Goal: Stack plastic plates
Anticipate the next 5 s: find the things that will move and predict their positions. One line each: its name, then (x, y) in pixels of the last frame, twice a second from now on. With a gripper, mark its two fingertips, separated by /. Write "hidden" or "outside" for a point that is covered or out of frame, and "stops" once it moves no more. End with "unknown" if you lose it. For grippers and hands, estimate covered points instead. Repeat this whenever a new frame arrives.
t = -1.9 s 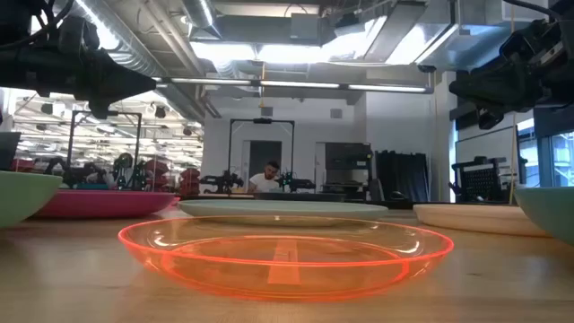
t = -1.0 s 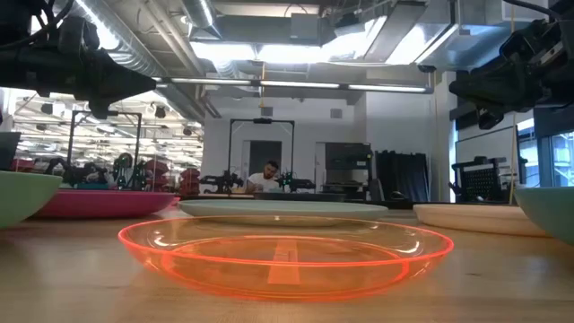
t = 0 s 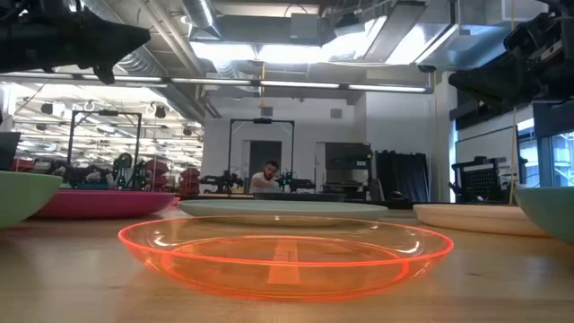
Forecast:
robot's left gripper: (151, 36)/(151, 35) (159, 32)/(158, 31) (203, 15)/(202, 14) (270, 37)/(270, 37) (334, 49)/(335, 48) (399, 44)/(400, 42) (374, 91)/(379, 80) (175, 104)/(159, 86) (87, 148)/(51, 137) (46, 194)/(10, 191) (5, 211)/(2, 210)
robot's right gripper: (453, 79)/(453, 80) (449, 84)/(448, 85) (444, 86)/(444, 86) (434, 93)/(434, 94) (426, 53)/(426, 53) (419, 31)/(419, 32) (420, 19)/(420, 19) (415, 26)/(414, 26) (416, 17)/(415, 17) stops

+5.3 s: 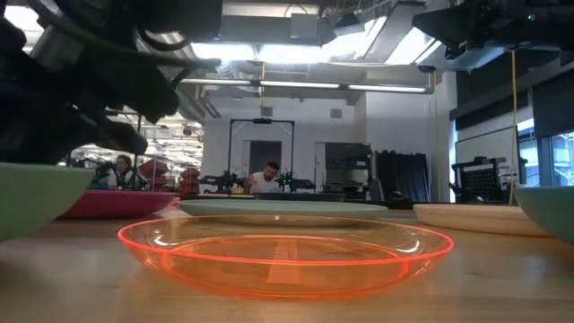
light green plate: (34, 197) (146, 168) (258, 138) (286, 146) (287, 166) (290, 182) (287, 193) (280, 194) stops
robot's left gripper: (4, 199)/(3, 198) (94, 114)/(93, 113) (224, 102)/(224, 102) (237, 125)/(238, 125) (242, 152)/(243, 152) (241, 165)/(242, 165) (242, 167)/(247, 166) (315, 120)/(320, 112) (381, 116)/(389, 104) (460, 127)/(475, 115) (489, 164)/(511, 150)
robot's right gripper: (415, 18)/(415, 19) (415, 19)/(415, 19) (413, 23)/(413, 24) (413, 24)/(412, 24) (413, 25)/(412, 25) (412, 25)/(412, 25) (413, 24)/(412, 25) (413, 24)/(412, 25) (403, 32)/(403, 33) (406, 16)/(406, 17) (406, 44)/(406, 45)

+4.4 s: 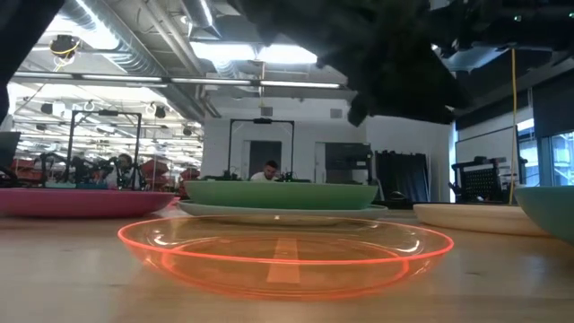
dark teal plate: (551, 211) (549, 211) (548, 212) (544, 217) (518, 224) (489, 184) (466, 110) (450, 91) (349, 105) (289, 165) (287, 172)
transparent orange plate: (285, 257) (285, 257) (285, 257) (285, 257) (244, 251) (216, 247) stops
robot's left gripper: (452, 118)/(465, 106) (486, 163)/(508, 150) (499, 197)/(525, 185) (516, 219)/(544, 207) (535, 210)/(537, 209) (532, 189)/(532, 189) (499, 115)/(500, 114) (413, 89)/(414, 89) (309, 96)/(309, 96) (266, 144)/(267, 144) (260, 162)/(261, 162)
robot's right gripper: (405, 18)/(405, 18) (406, 40)/(406, 40) (406, 48)/(406, 48) (406, 51)/(406, 52) (406, 51)/(406, 52) (406, 52)/(406, 53) (423, 34)/(423, 34) (429, 37)/(429, 37) stops

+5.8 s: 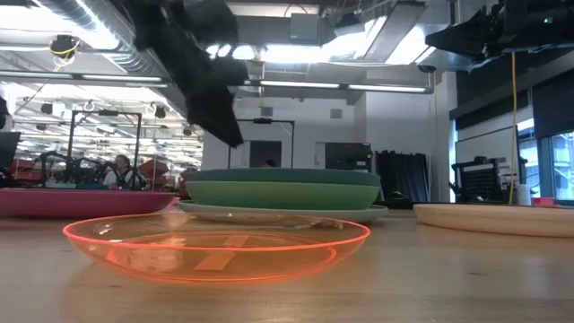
light green plate: (283, 196) (283, 196) (283, 196) (283, 196) (283, 196) (283, 196) (288, 196) (297, 196) stops
dark teal plate: (283, 184) (283, 184) (283, 184) (283, 184) (283, 184) (283, 184) (289, 184) (297, 186) stops
magenta plate: (85, 203) (85, 203) (85, 203) (85, 203) (81, 196) (85, 200) (98, 187) (107, 169) (147, 140) (195, 109) (251, 104)
robot's left gripper: (237, 145)/(240, 143) (185, 129)/(184, 123) (104, 163)/(102, 160) (69, 193)/(64, 193) (62, 218)/(57, 218) (75, 212)/(74, 212) (99, 177)/(98, 177) (115, 146)/(115, 146) (138, 119)/(138, 118) (196, 79)/(196, 79) (248, 74)/(248, 73)
robot's right gripper: (429, 39)/(429, 39) (429, 39)/(429, 39) (429, 34)/(429, 34) (429, 33)/(429, 34) (423, 38)/(423, 39) (416, 38)/(416, 38) stops

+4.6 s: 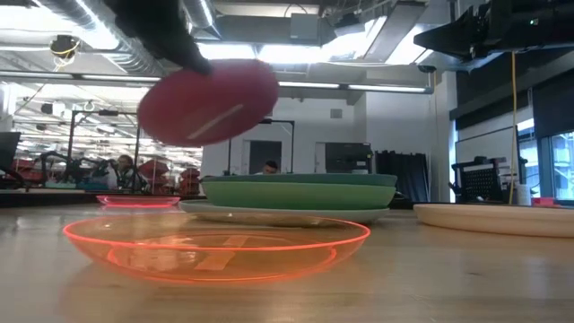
light green plate: (299, 196) (299, 196) (298, 196) (293, 196) (283, 196) stops
dark teal plate: (299, 187) (299, 187) (298, 186) (294, 186) (284, 186) stops
magenta plate: (208, 102) (257, 113) (280, 149) (279, 163) (273, 170) (276, 180) hidden hidden hidden hidden hidden
robot's left gripper: (209, 73)/(209, 73) (260, 82)/(259, 82) (288, 126)/(288, 126) (279, 150)/(279, 150) (268, 159)/(268, 159) (270, 153)/(270, 151) (296, 95)/(299, 93) (275, 127)/(281, 127) (253, 142)/(259, 140) (249, 172)/(256, 170) (254, 191)/(261, 189)

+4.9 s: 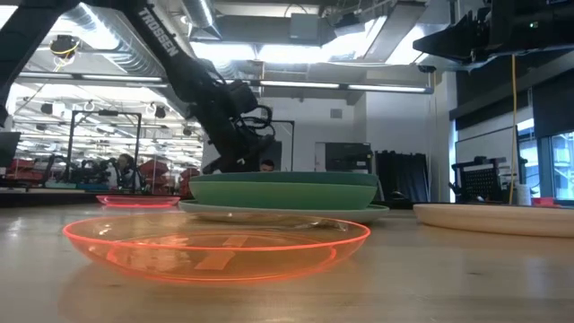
black plate: hidden hidden hidden hidden hidden (296, 143) (269, 150) (274, 169) (276, 177) stops
robot's left gripper: (255, 189)/(262, 186) (257, 204)/(264, 201) (264, 199)/(265, 198) (269, 195)/(270, 195) (277, 173)/(278, 172) (273, 128)/(274, 128) (254, 140)/(255, 140) (253, 155)/(256, 153) (267, 138)/(269, 138) (254, 96)/(252, 89) (256, 91)/(255, 82)
robot's right gripper: (416, 43)/(416, 43) (416, 43)/(416, 43) (416, 43)/(416, 43) (416, 44)/(416, 44) (416, 44)/(416, 44) (416, 46)/(416, 46) (416, 46)/(416, 46) (409, 61)/(409, 61) (406, 94)/(400, 97) (470, 155)/(446, 167) (505, 216)/(481, 218)

